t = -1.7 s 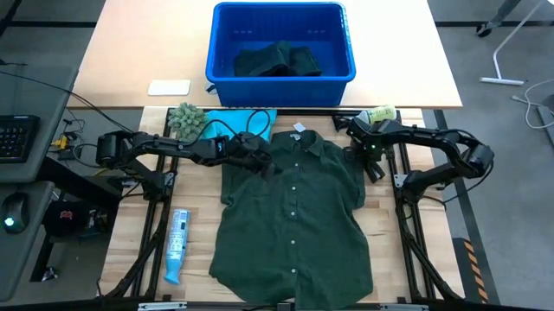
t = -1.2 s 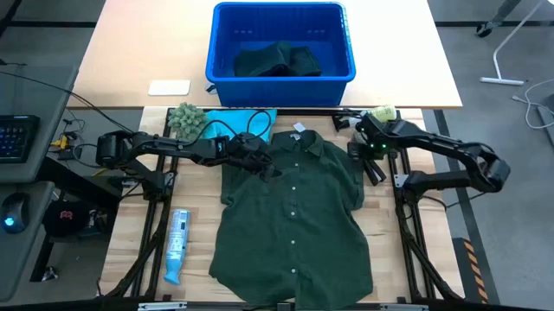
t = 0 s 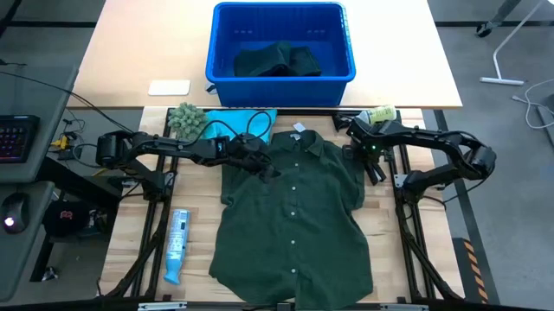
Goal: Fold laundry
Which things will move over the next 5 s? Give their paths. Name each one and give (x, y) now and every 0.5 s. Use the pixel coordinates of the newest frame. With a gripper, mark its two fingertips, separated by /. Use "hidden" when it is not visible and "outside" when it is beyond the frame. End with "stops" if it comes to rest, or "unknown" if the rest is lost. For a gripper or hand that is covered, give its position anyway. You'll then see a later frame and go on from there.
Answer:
robot's left gripper: (274, 168)/(280, 173) (274, 168)/(280, 173) (274, 169)/(280, 174) (273, 172)/(278, 177) (272, 173)/(278, 179) (271, 174)/(277, 180) (271, 174)/(277, 180) (272, 180)/(277, 186) (263, 178)/(268, 185) (256, 186)/(263, 192) (280, 193)/(287, 197)
robot's right gripper: (356, 161)/(362, 161) (356, 161)/(362, 162) (359, 163)/(365, 164) (357, 168)/(363, 170) (353, 163)/(359, 165) (357, 156)/(363, 158) (356, 162)/(362, 164) (357, 162)/(357, 162) (346, 168)/(346, 168) (328, 160)/(328, 160) (321, 146)/(321, 146)

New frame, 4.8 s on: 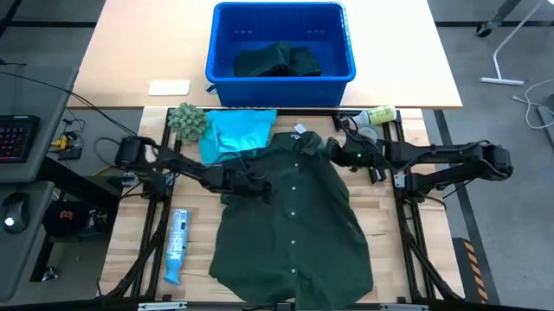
dark green button-up shirt: (291, 223) (295, 226) (298, 225) (299, 223) (299, 223) (298, 222) (297, 220) (297, 220) (297, 220) (297, 220) (306, 223)
robot's left gripper: (268, 185)/(275, 190) (298, 197)/(304, 202) (311, 190)/(316, 195) (293, 171)/(297, 178) (271, 181)/(271, 185) (256, 167)/(256, 167) (262, 154)/(262, 154) (295, 215)/(295, 215) (289, 242)/(289, 242) (292, 253)/(292, 253) (319, 267)/(319, 267)
robot's right gripper: (321, 153)/(321, 153) (322, 141)/(322, 141) (324, 137)/(324, 137) (325, 134)/(325, 134) (325, 134)/(325, 134) (325, 134)/(325, 134) (325, 134)/(325, 134) (324, 138)/(324, 138) (325, 141)/(325, 141) stops

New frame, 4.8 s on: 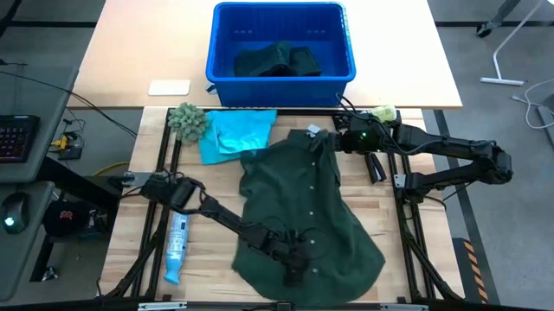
robot's left gripper: (306, 264)/(306, 264) (327, 260)/(327, 260) (324, 250)/(324, 250) (288, 203)/(288, 203) (237, 196)/(237, 196) (235, 201)/(235, 201) (235, 202)/(235, 202) (235, 201)/(235, 201) (254, 202)/(254, 202) (296, 195)/(297, 204) (301, 178)/(301, 189)
robot's right gripper: (325, 142)/(325, 142) (340, 137)/(340, 137) (337, 139)/(337, 139) (316, 146)/(316, 146) (287, 161)/(287, 161) (271, 158)/(271, 158) (267, 159)/(268, 159) (263, 158)/(265, 159) (297, 180)/(300, 178) (360, 190)/(363, 187) (362, 198)/(366, 194)

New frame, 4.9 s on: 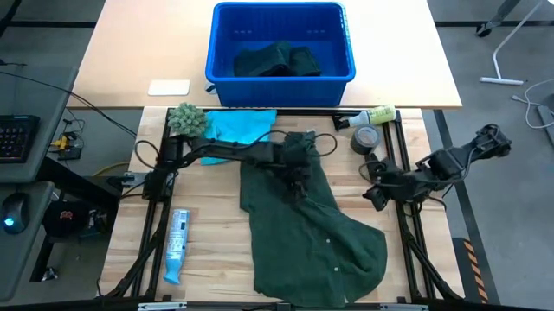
dark green button-up shirt: (305, 227) (305, 227) (305, 227) (304, 227) (303, 227) (303, 227) (303, 227) (302, 227) (299, 227) (297, 226) (293, 225)
robot's left gripper: (300, 180)/(300, 191) (297, 184)/(297, 194) (297, 184)/(298, 193) (298, 195)/(298, 195) (288, 191)/(288, 191) (288, 192)/(288, 192) (288, 193)/(288, 193) (288, 191)/(288, 191) (283, 187)/(283, 187) (279, 183)/(279, 183) (269, 178)/(269, 178)
robot's right gripper: (364, 196)/(367, 193) (360, 202)/(364, 198) (360, 204)/(364, 200) (361, 207)/(365, 203) (371, 232)/(374, 227) (365, 236)/(368, 231) (369, 231)/(370, 225) (369, 233)/(370, 232) (376, 254)/(376, 254) (344, 276)/(344, 276) (291, 272)/(291, 272)

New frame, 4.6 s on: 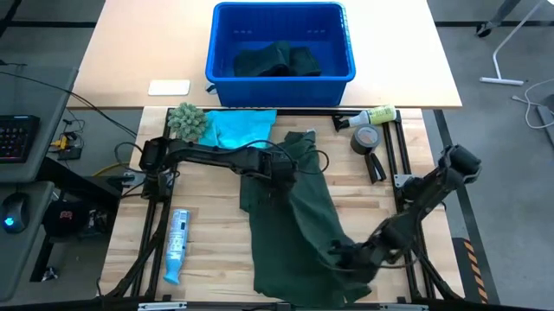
dark green button-up shirt: (296, 226) (292, 224) (287, 223) (284, 221) stops
robot's left gripper: (278, 182)/(278, 182) (267, 179)/(267, 179) (240, 177)/(240, 177) (241, 176)/(241, 176) (241, 178)/(241, 178) (241, 178)/(241, 178) (241, 183)/(241, 193) (250, 167)/(252, 178) (282, 144)/(287, 152) (287, 174)/(287, 174) (299, 180)/(299, 180)
robot's right gripper: (334, 277)/(334, 277) (286, 269)/(286, 269) (280, 263)/(280, 263) (269, 255)/(269, 255) (266, 269)/(269, 266) (267, 279)/(270, 276) (272, 287)/(275, 284) (293, 233)/(298, 230) (321, 158)/(321, 158) (305, 140)/(305, 140) (298, 152)/(298, 152)

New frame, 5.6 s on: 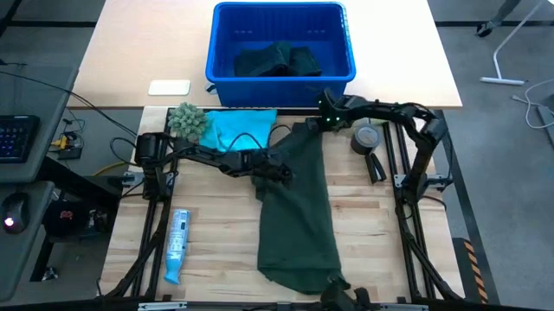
robot's left gripper: (298, 175)/(298, 175) (276, 181)/(276, 181) (264, 231)/(264, 231) (265, 230)/(265, 230) (269, 242)/(269, 242) (267, 260)/(267, 260) (274, 248)/(274, 248) (282, 215)/(282, 215) (304, 219)/(304, 219) (321, 233)/(321, 233) (318, 229)/(318, 229)
robot's right gripper: (319, 130)/(319, 130) (329, 126)/(329, 126) (331, 166)/(331, 166) (319, 194)/(319, 194) (316, 186)/(316, 186) (314, 176)/(314, 176) (326, 184)/(326, 184) (335, 233)/(335, 233) (328, 242)/(328, 242) (327, 242)/(327, 242) (330, 254)/(330, 254)

